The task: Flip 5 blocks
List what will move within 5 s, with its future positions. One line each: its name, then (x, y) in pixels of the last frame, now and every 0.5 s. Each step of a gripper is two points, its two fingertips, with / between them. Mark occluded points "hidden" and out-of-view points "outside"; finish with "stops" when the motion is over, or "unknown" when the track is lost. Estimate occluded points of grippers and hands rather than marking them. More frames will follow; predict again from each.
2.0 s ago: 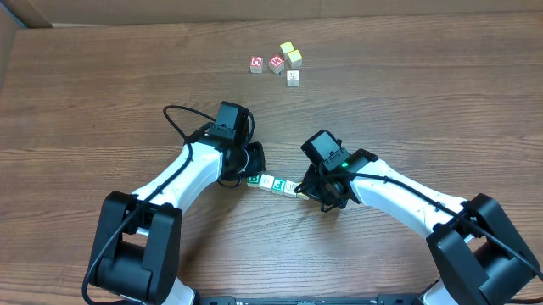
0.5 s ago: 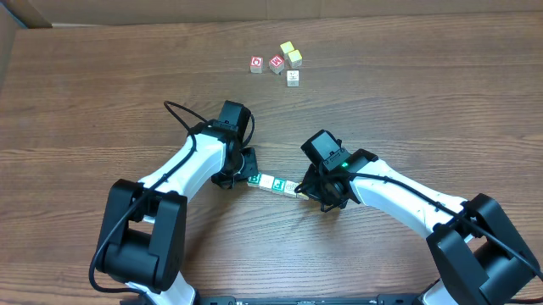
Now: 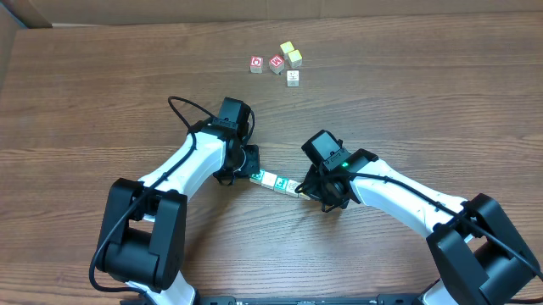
green B block: (257, 176) (258, 172) (260, 168) (258, 164) (256, 169) (256, 169) (256, 169) hidden (255, 167) (253, 162) (251, 157)
white wooden block: (269, 180) (269, 178) (268, 176) (264, 175) (252, 181) (250, 182) (250, 182) (250, 182) hidden hidden (247, 179)
green F block: (281, 185) (279, 185) (276, 185) (269, 185) (228, 201) (222, 203) (222, 203) (229, 200) (238, 195) stops
white picture block: (293, 188) (290, 191) (286, 193) (275, 195) (249, 212) (245, 214) (245, 214) (244, 213) (243, 210) (241, 208) (239, 206)
yellow block: (305, 192) (300, 197) (295, 202) (283, 207) (268, 208) (266, 208) (266, 208) hidden hidden hidden (277, 139)
robot's left gripper: (248, 171)/(248, 171) (251, 164)/(251, 164) (252, 158)/(252, 158) (252, 155)/(252, 155) (255, 156)/(256, 156) (249, 141)/(249, 141) (208, 167)/(208, 167) (212, 214)/(212, 214) (235, 183)/(235, 183) (239, 155)/(239, 155) (224, 131)/(224, 131)
robot's right gripper: (313, 193)/(315, 194) (312, 195)/(313, 196) (302, 205)/(304, 207) (290, 212)/(293, 215) (278, 213)/(283, 220) (288, 205)/(292, 208) (276, 196)/(294, 200) (253, 228)/(267, 229) (250, 205)/(262, 208) (261, 161)/(269, 165) (288, 118)/(304, 123)

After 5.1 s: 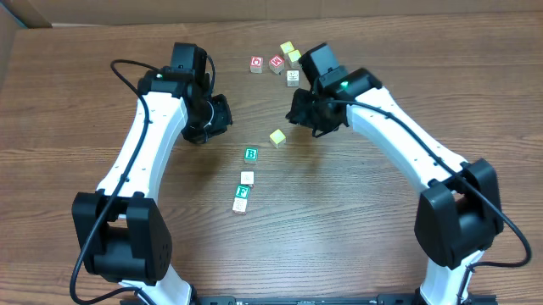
green B block: (250, 156) (250, 156) (250, 157) (250, 159) (250, 164) (252, 173) stops
yellow block: (277, 139) hidden hidden hidden hidden hidden (277, 139) (277, 139) (271, 146) (263, 155) (258, 157)
robot's left gripper: (223, 129)/(223, 129) (215, 149)/(215, 149) (211, 161)/(211, 161) (211, 178)/(211, 178) (214, 179)/(214, 179) (215, 179)/(215, 179) (222, 185)/(222, 185) (225, 184)/(225, 184) (226, 182)/(226, 182) (226, 181)/(226, 181) (226, 163)/(226, 163)
robot's right gripper: (290, 117)/(308, 121) (265, 133)/(265, 133) (245, 132)/(245, 132) (254, 142)/(254, 142) (252, 154)/(252, 154) (258, 163)/(258, 163) (280, 137)/(281, 137) (286, 119)/(287, 119) (277, 134)/(277, 134) (264, 146)/(265, 146) (262, 150)/(263, 149)

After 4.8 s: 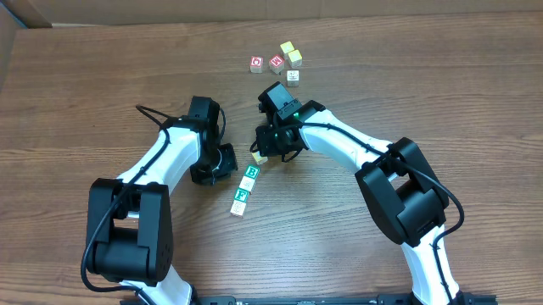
robot's left gripper: (226, 175)/(226, 175) (228, 153)/(228, 153) (245, 143)/(245, 143) (247, 147)/(247, 147) (248, 155)/(248, 155) (242, 138)/(242, 138) (241, 121)/(241, 121) (247, 129)/(247, 129) (248, 133)/(248, 133) (251, 134)/(251, 134) (254, 137)/(254, 137)
robot's right gripper: (264, 148)/(265, 148) (261, 151)/(261, 151) (268, 150)/(271, 150) (276, 150)/(279, 150) (276, 150)/(279, 150) (279, 150)/(282, 150) (269, 194)/(269, 194) (234, 237)/(234, 237) (252, 231)/(252, 231) (244, 231)/(244, 231) (241, 239)/(241, 239)

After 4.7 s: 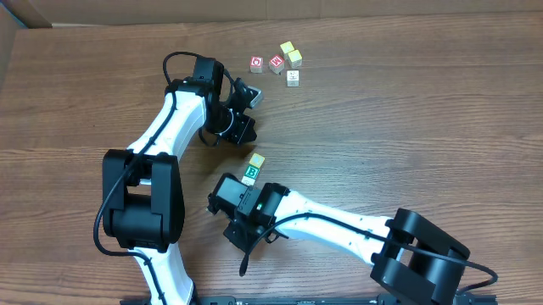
robot's left gripper: (253, 136)/(253, 136) (255, 143)/(255, 143) (258, 150)/(258, 150) (259, 152)/(259, 152) (260, 138)/(262, 139) (274, 138)/(274, 139) (268, 145)/(268, 145) (267, 148)/(267, 148) stops
robot's right gripper: (240, 235)/(240, 235) (239, 240)/(239, 240) (239, 238)/(239, 238) (251, 197)/(251, 197) (257, 219)/(257, 219) (255, 219)/(255, 219) (255, 221)/(255, 221) (248, 220)/(248, 220) (238, 225)/(238, 225) stops

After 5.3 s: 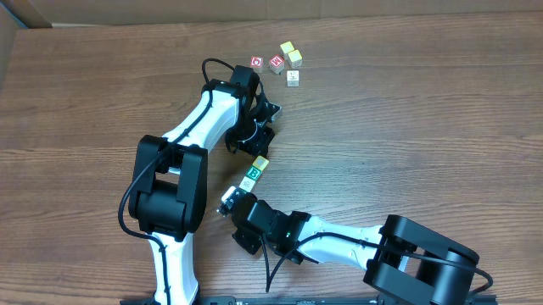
robot's left gripper: (265, 152)/(265, 152) (262, 152)/(262, 152) (261, 152)/(261, 152) (258, 154)/(258, 154) (249, 128)/(249, 128) (216, 159)/(216, 159) (221, 191)/(221, 191) (230, 191)/(230, 191) (236, 191)/(236, 191) (230, 176)/(230, 176) (231, 170)/(231, 170)
robot's right gripper: (237, 223)/(237, 223) (238, 219)/(238, 219) (243, 222)/(243, 222) (245, 221)/(245, 221) (254, 214)/(254, 214) (304, 179)/(304, 179) (307, 180)/(307, 180) (308, 182)/(308, 182) (310, 185)/(310, 185) (307, 187)/(307, 187) (285, 187)/(285, 187)

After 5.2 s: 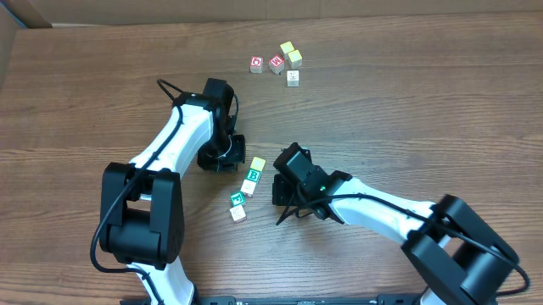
robot's left gripper: (234, 168)/(234, 168) (234, 174)/(234, 174) (224, 188)/(224, 188) (229, 196)/(229, 196) (234, 193)/(234, 193) (223, 200)/(223, 200) (229, 200)/(229, 200) (233, 198)/(233, 198) (219, 201)/(219, 201) (218, 218)/(219, 218) (229, 214)/(230, 214)

